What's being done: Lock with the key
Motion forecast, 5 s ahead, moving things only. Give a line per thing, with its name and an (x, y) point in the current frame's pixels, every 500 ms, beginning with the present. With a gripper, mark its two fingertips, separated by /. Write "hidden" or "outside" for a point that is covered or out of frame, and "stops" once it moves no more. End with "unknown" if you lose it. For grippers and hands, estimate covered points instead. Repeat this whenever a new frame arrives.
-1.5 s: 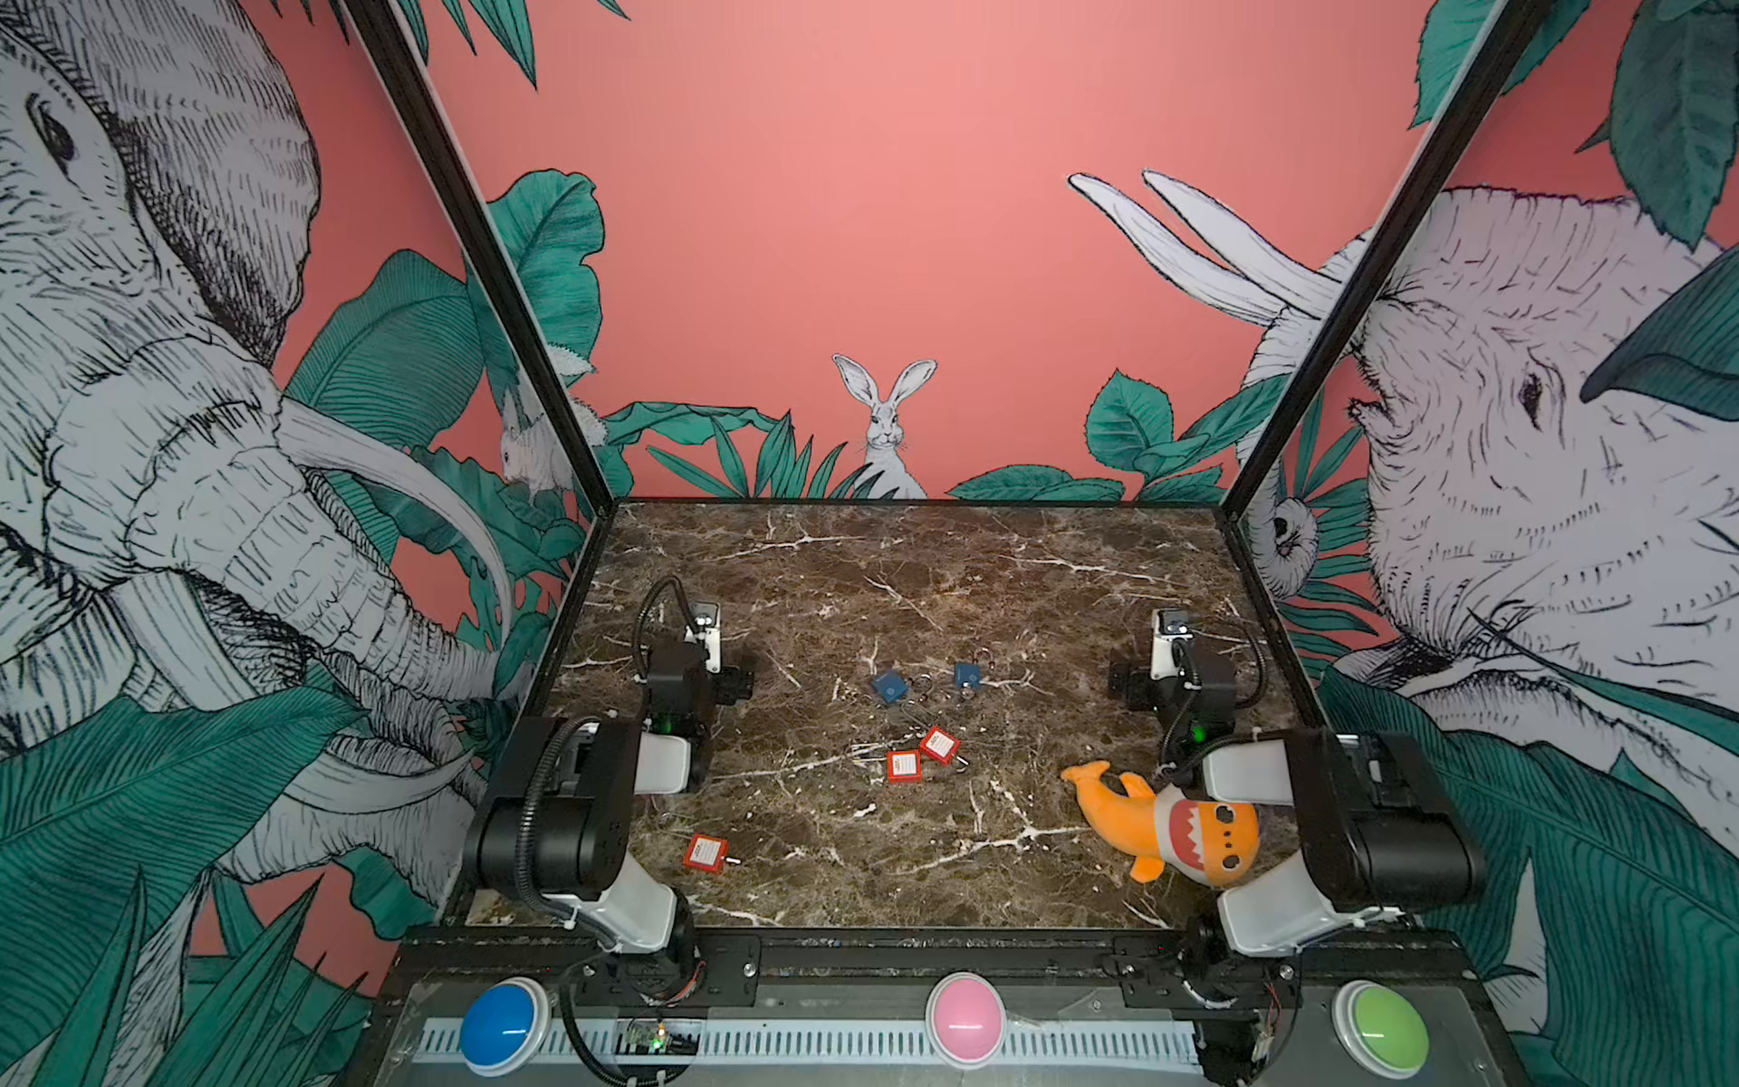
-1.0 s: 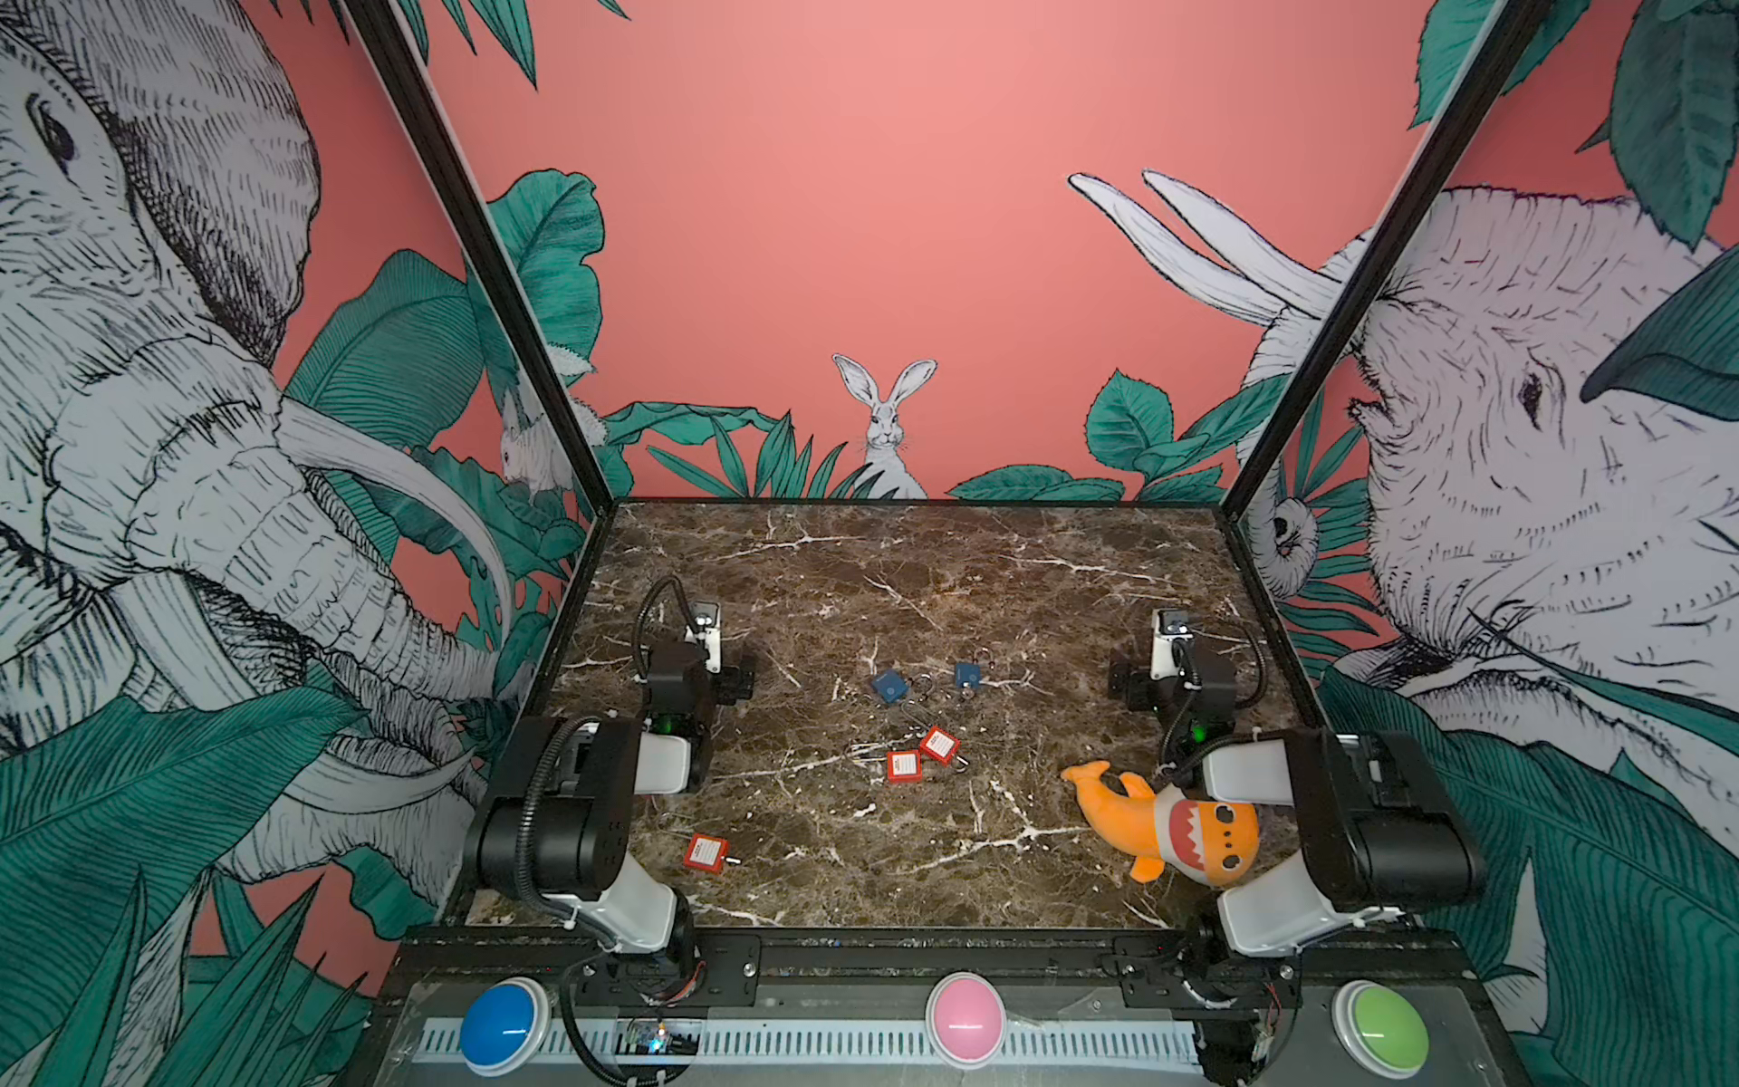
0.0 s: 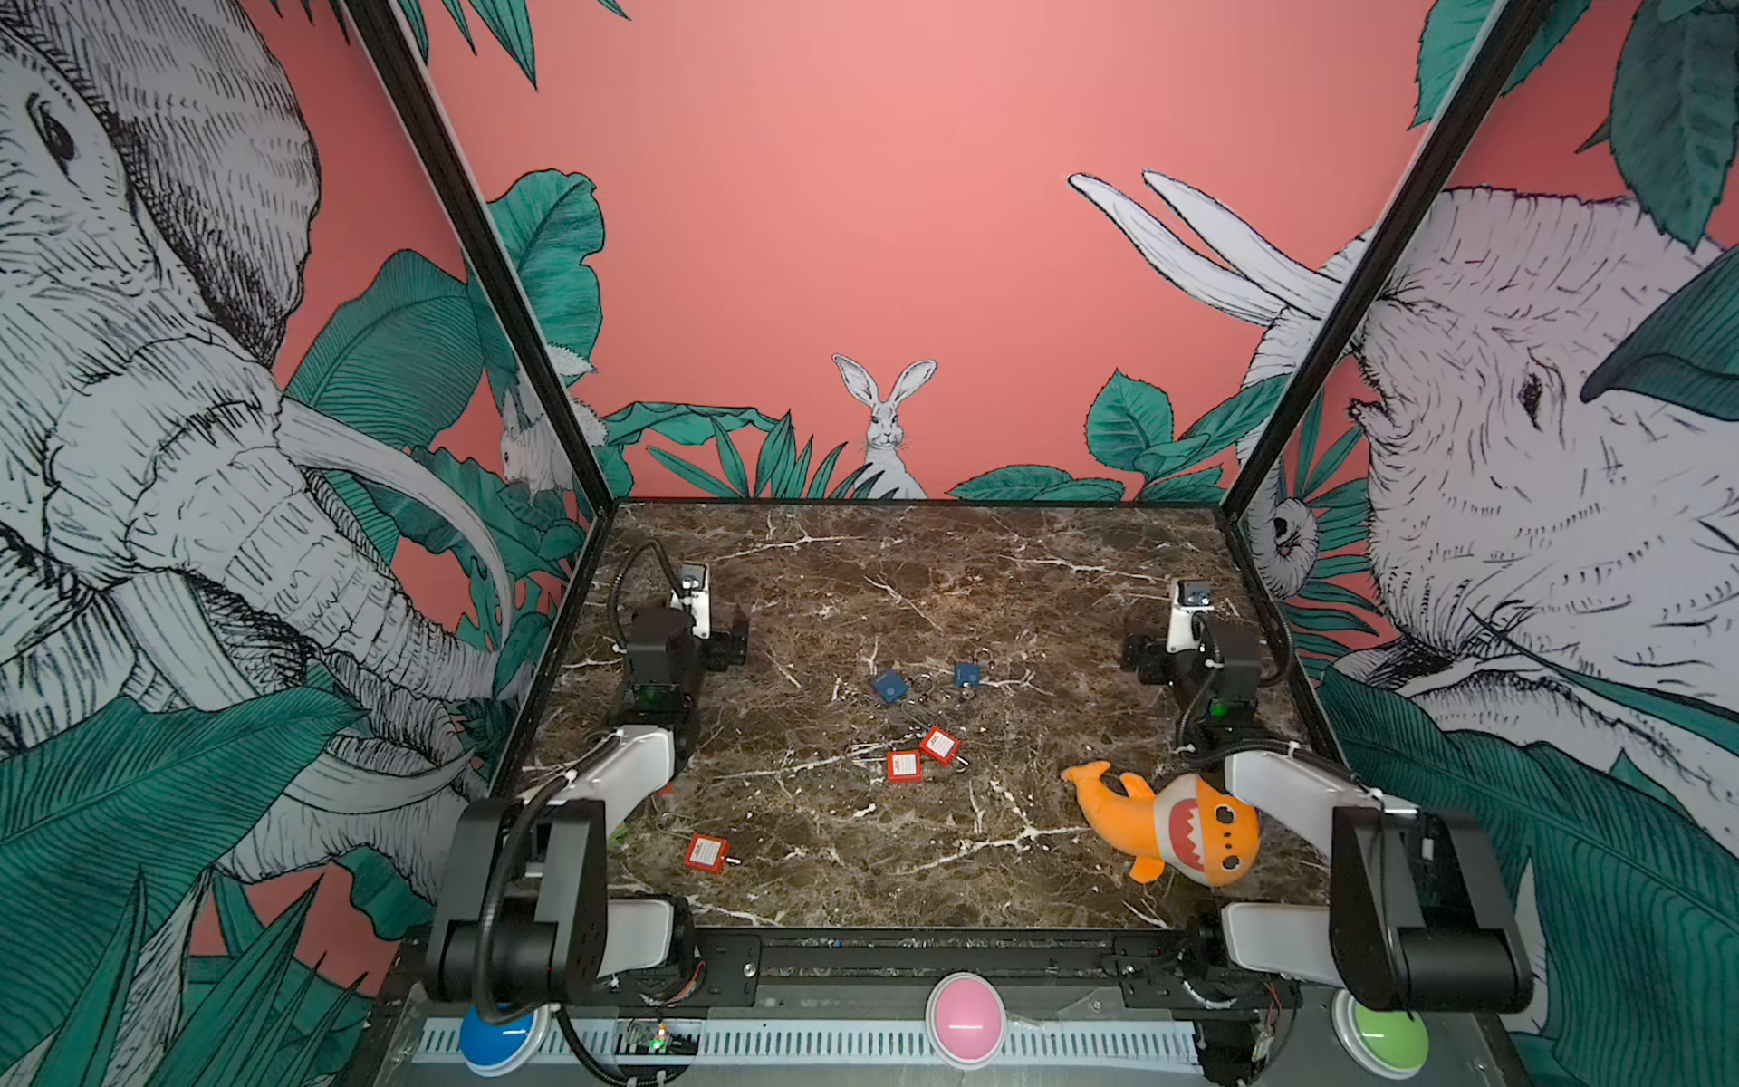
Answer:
left gripper: (744, 630)/(744, 652) (769, 625)/(765, 650) (793, 620)/(785, 647) (794, 620)/(786, 651) (797, 622)/(787, 652) (803, 614)/(792, 644) (809, 613)/(798, 643) (826, 612)/(815, 639) (879, 628)/(868, 641) (901, 639)/(894, 650) (914, 649)/(910, 662)
right gripper: (1125, 644)/(1125, 666) (1055, 656)/(1059, 679) (985, 667)/(992, 691) (952, 661)/(965, 684) (949, 667)/(965, 685) (952, 672)/(967, 685) (954, 674)/(967, 685) (954, 669)/(966, 683) (956, 645)/(958, 663) (953, 651)/(953, 667) (951, 660)/(951, 676)

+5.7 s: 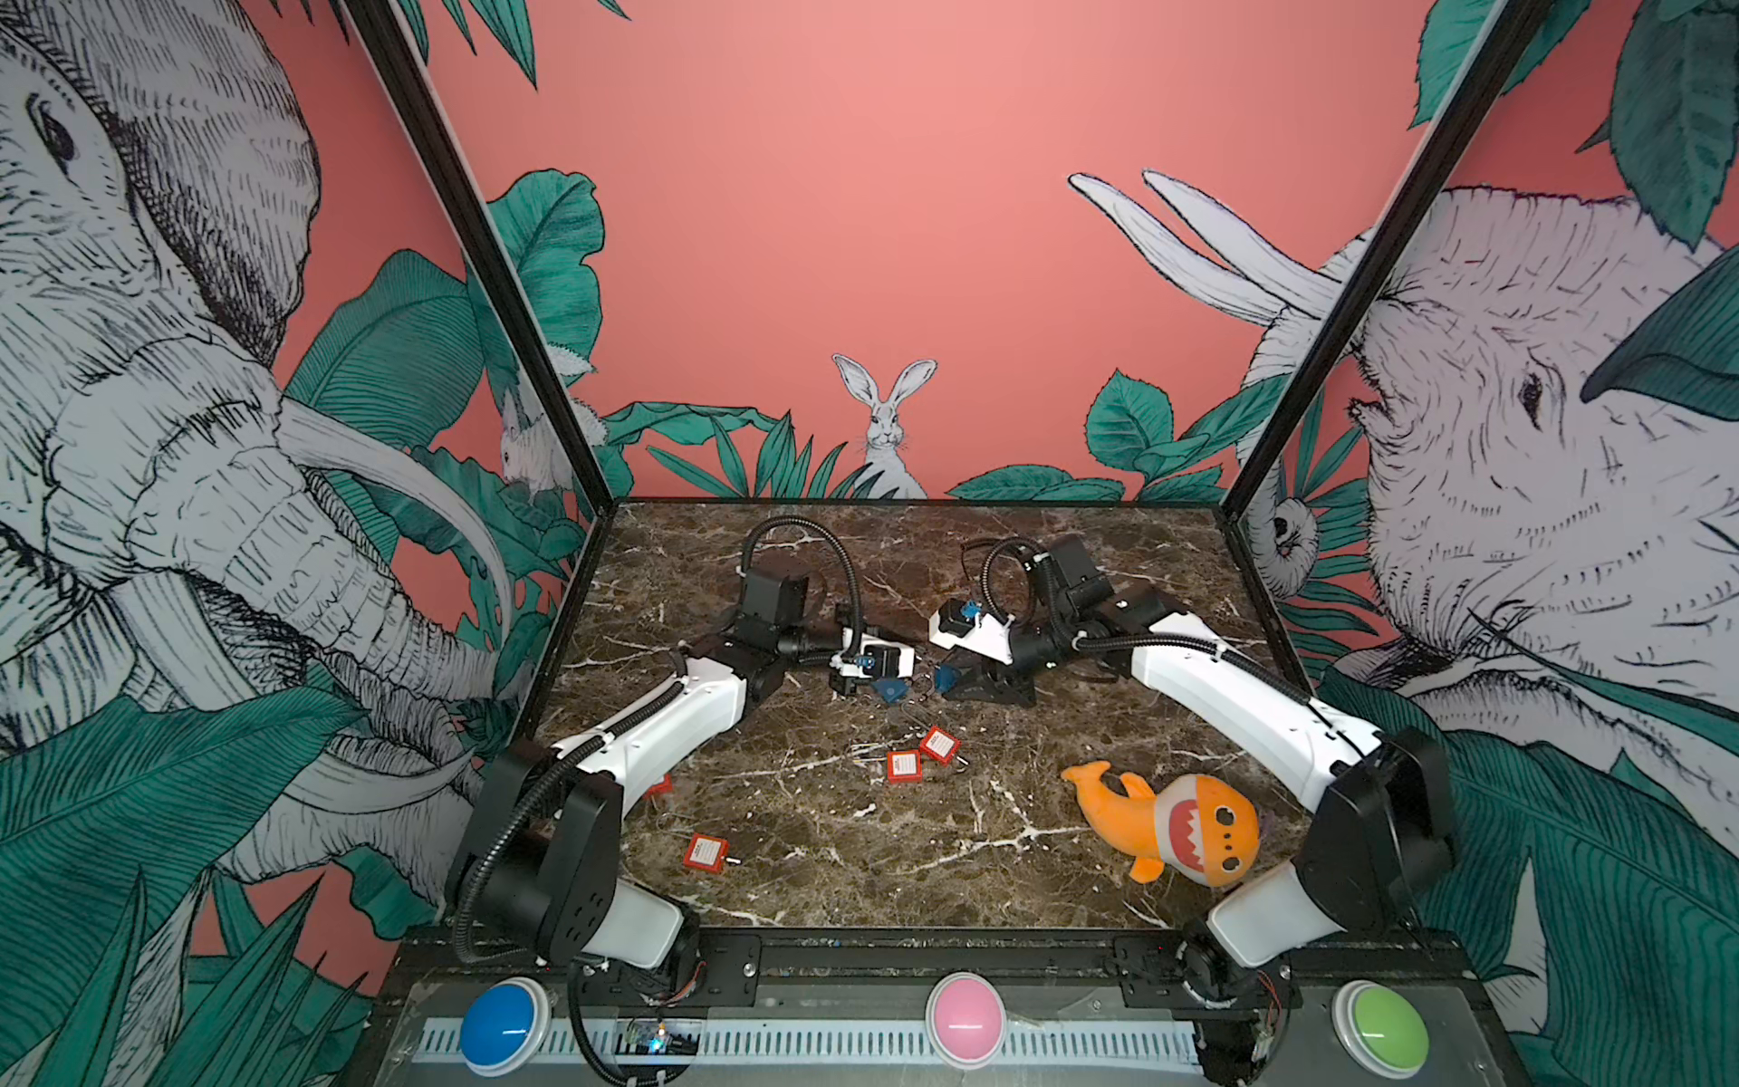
left gripper: (924, 666)/(921, 677) (925, 666)/(923, 678) (933, 651)/(929, 661) (942, 644)/(937, 655) (950, 654)/(945, 665) (953, 660)/(948, 671) stops

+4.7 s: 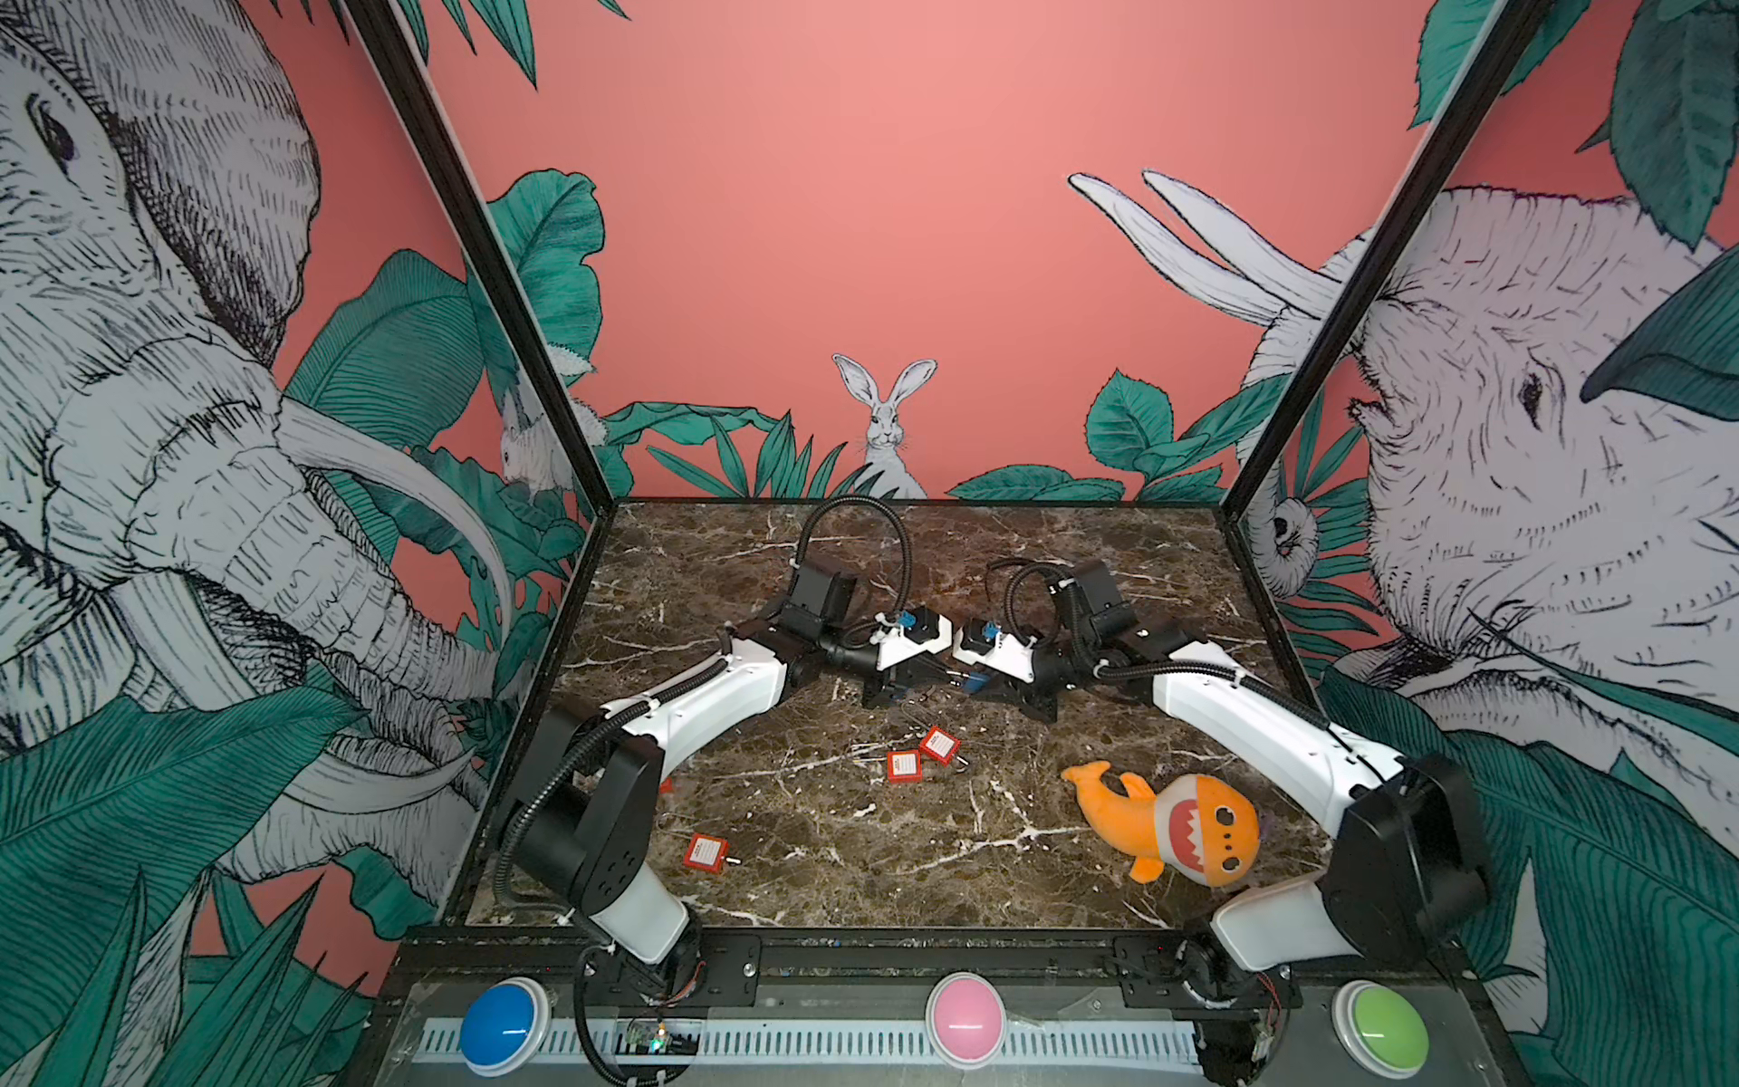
right gripper: (975, 671)/(978, 690) (975, 666)/(978, 685) (978, 663)/(981, 682) (1008, 663)/(1008, 677) (1005, 669)/(1005, 682) (1001, 674)/(1001, 688) (998, 678)/(998, 692) (997, 681)/(997, 695) (997, 684)/(997, 696) (997, 689)/(997, 699) (1009, 694)/(1010, 709)

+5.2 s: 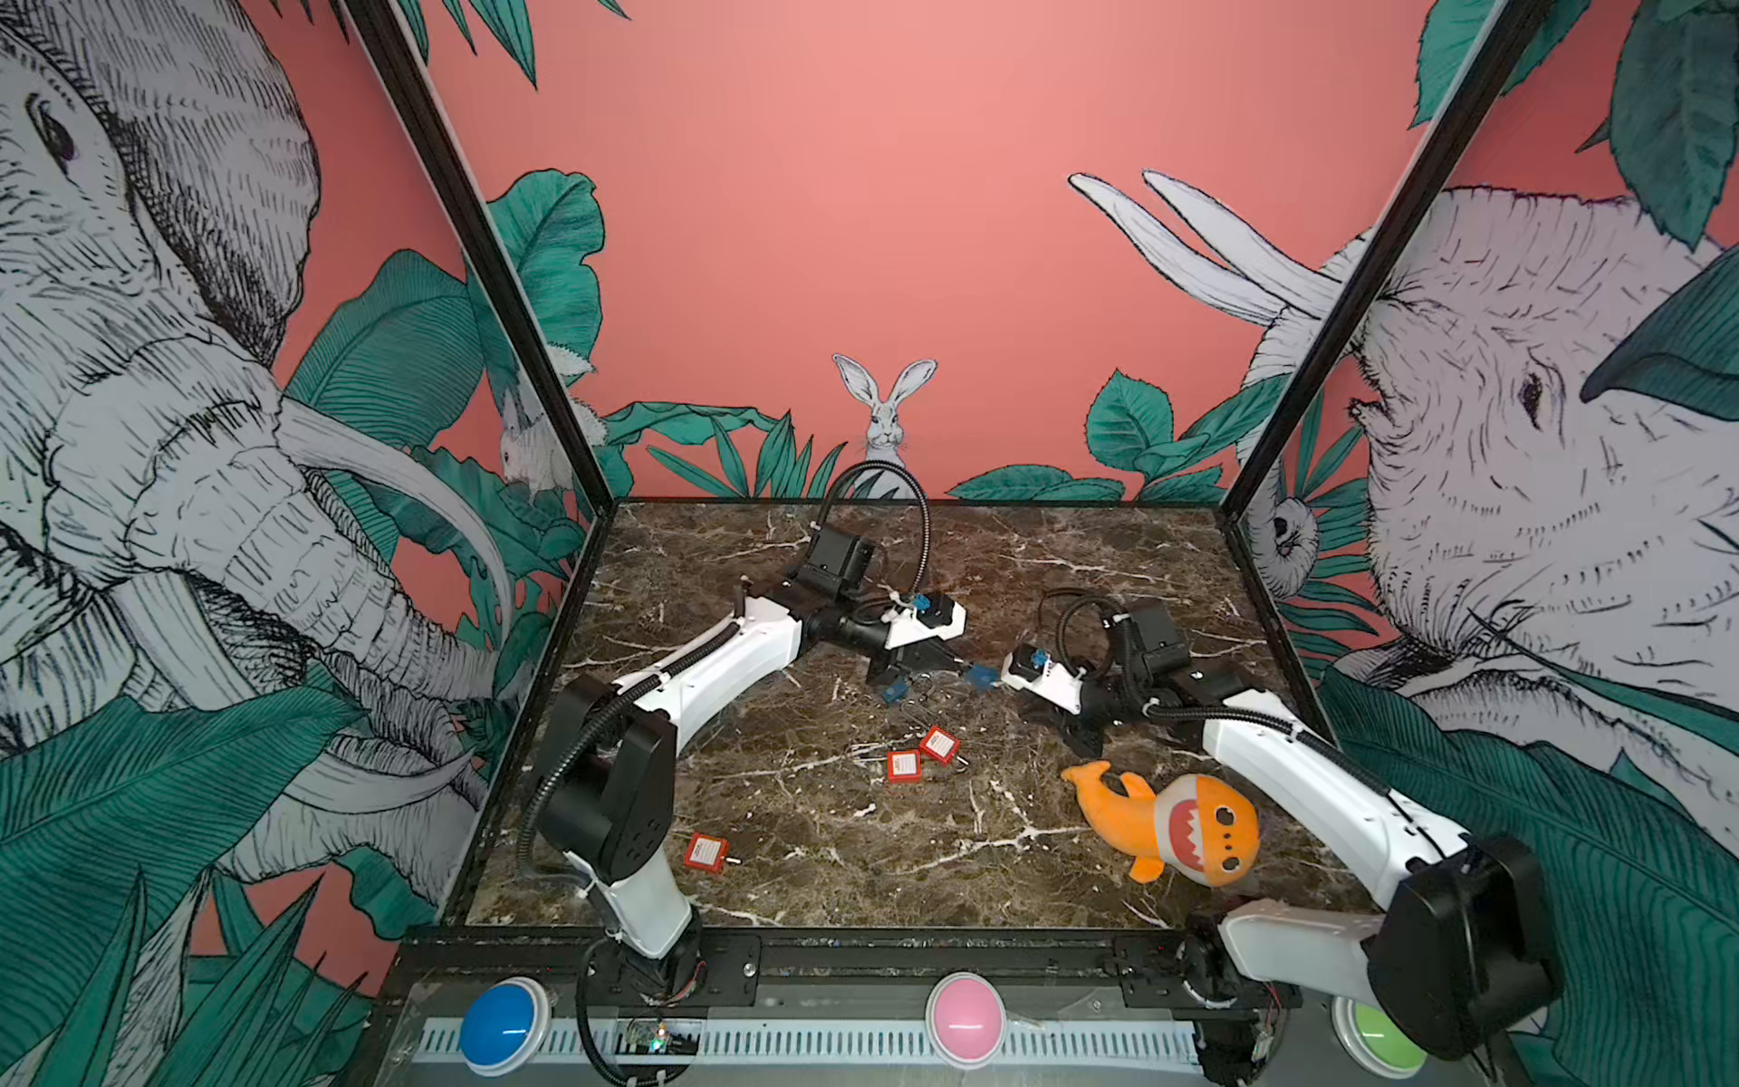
blue padlock: (981, 674) (982, 674) (983, 702) (978, 719) stops
left gripper: (967, 663)/(962, 674) (975, 660)/(966, 669) (978, 686)/(967, 691) (978, 702)/(967, 708) (980, 706)/(968, 710) (988, 700)/(969, 701) (996, 692)/(968, 690) (951, 652)/(920, 663) (901, 619)/(868, 643) (884, 636)/(852, 661) (876, 635)/(847, 662)
right gripper: (1016, 696)/(1019, 715) (1038, 690)/(1042, 709) (1050, 692)/(1055, 711) (1041, 701)/(1047, 717) (1032, 700)/(1037, 717) (1030, 700)/(1035, 716) (1030, 703)/(1035, 720) (1020, 705)/(1024, 727) (1007, 706)/(1010, 733) (987, 702)/(993, 727) (978, 700)/(986, 723)

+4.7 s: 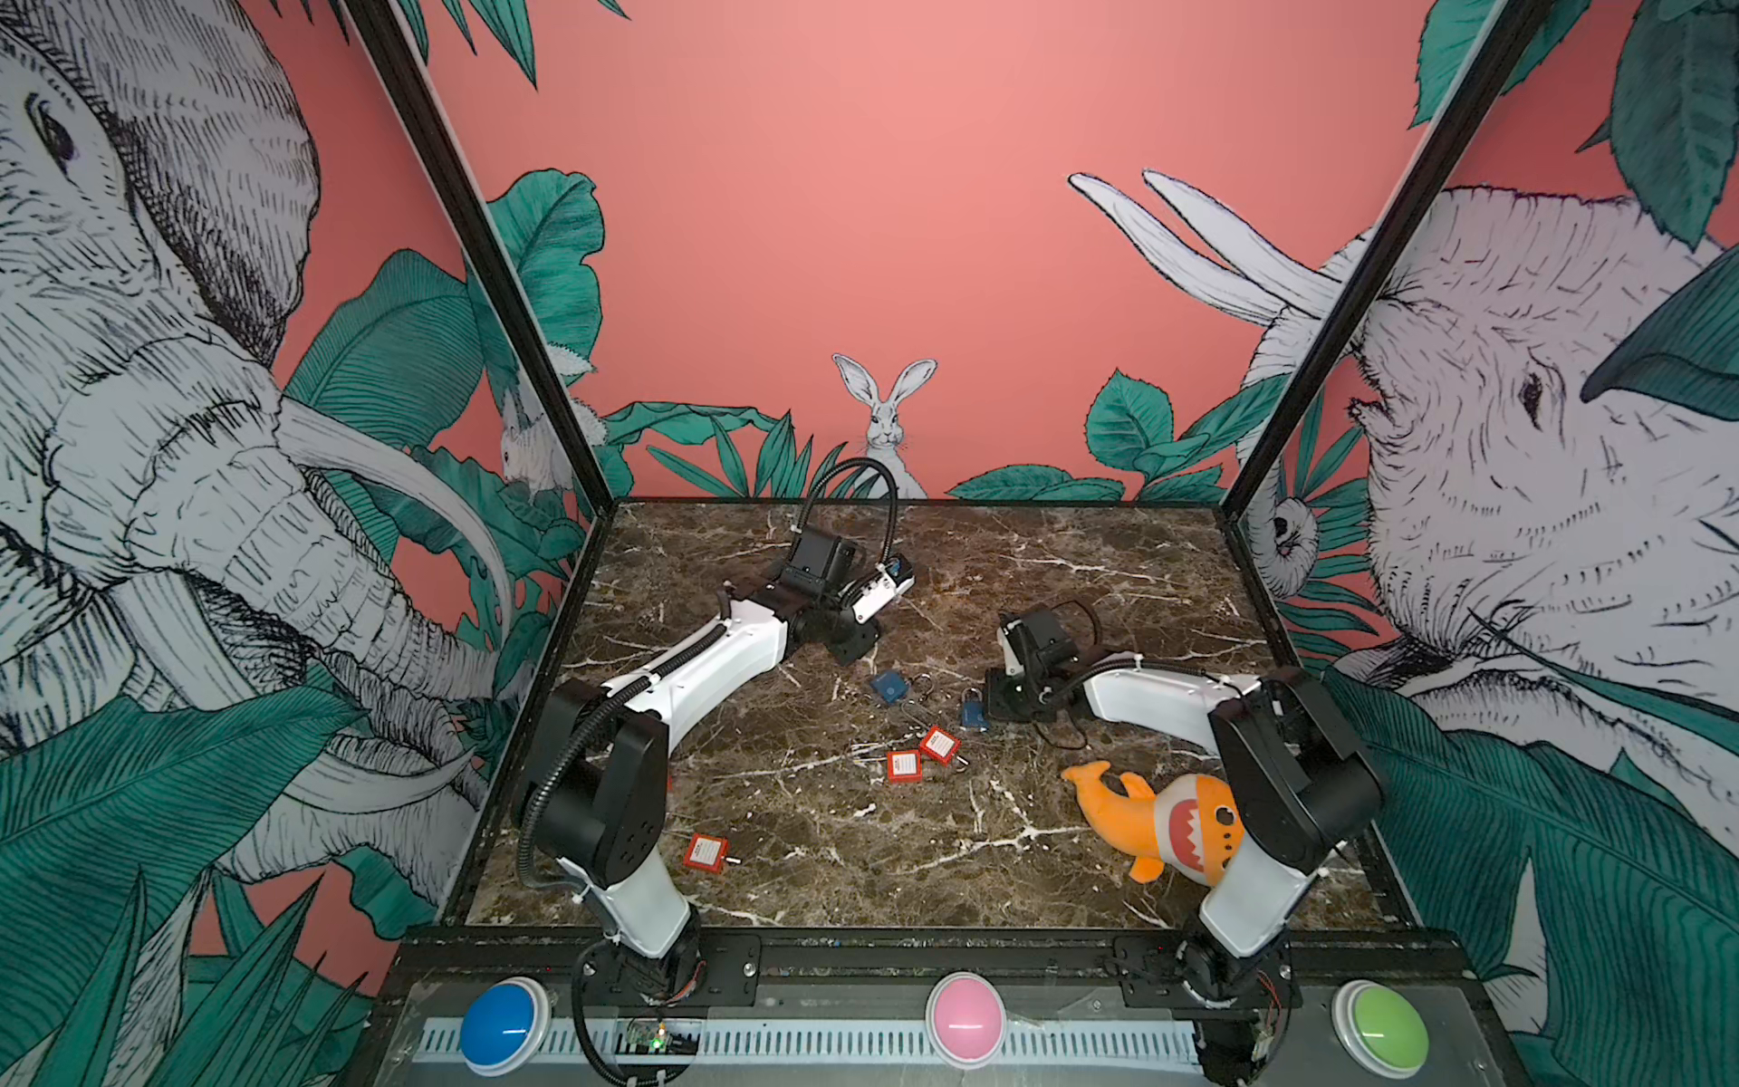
red padlock: (940, 745) (940, 745) (940, 745) (940, 745) hidden hidden hidden (940, 723) (949, 712) stops
left gripper: (880, 636)/(851, 663) (874, 635)/(844, 662) (868, 634)/(838, 661) (860, 632)/(831, 662) (858, 635)/(828, 665) (856, 639)/(826, 669) (858, 639)/(828, 669) (876, 656)/(848, 682) (896, 676)/(873, 694) (908, 684)/(889, 700) (919, 683)/(900, 699)
right gripper: (981, 698)/(986, 720) (976, 701)/(985, 726) (970, 703)/(984, 731) (956, 715)/(976, 745) (941, 730)/(962, 760) (927, 745)/(948, 774) (929, 745)/(948, 770) (938, 725)/(946, 745) (951, 711)/(954, 728) stops

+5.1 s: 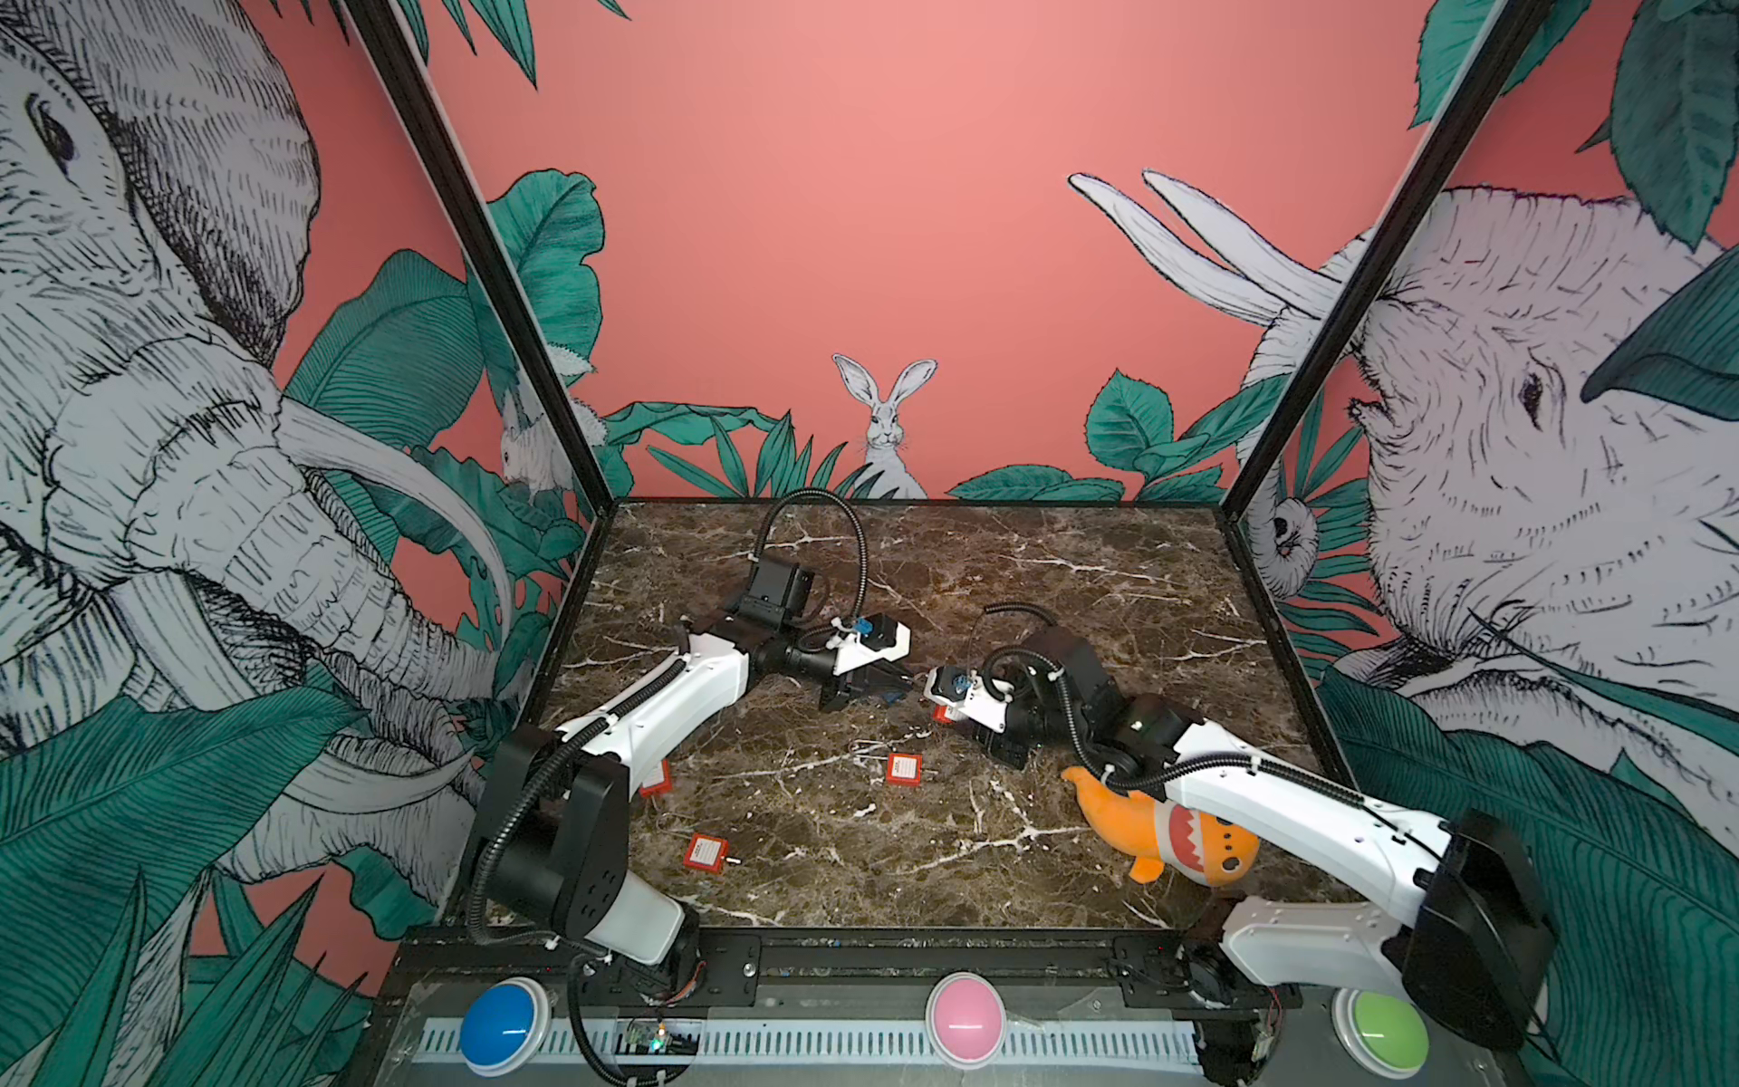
red padlock: (945, 709) (948, 698) (973, 701) stops
left gripper: (921, 682)/(902, 698) (921, 677)/(905, 693) (927, 677)/(919, 688) (936, 683)/(928, 693) (941, 685)/(933, 696) stops
right gripper: (948, 709)/(954, 726) (948, 698)/(954, 717) (981, 699)/(978, 720) (983, 700)/(980, 722) (985, 701)/(982, 723) (993, 703)/(990, 721) stops

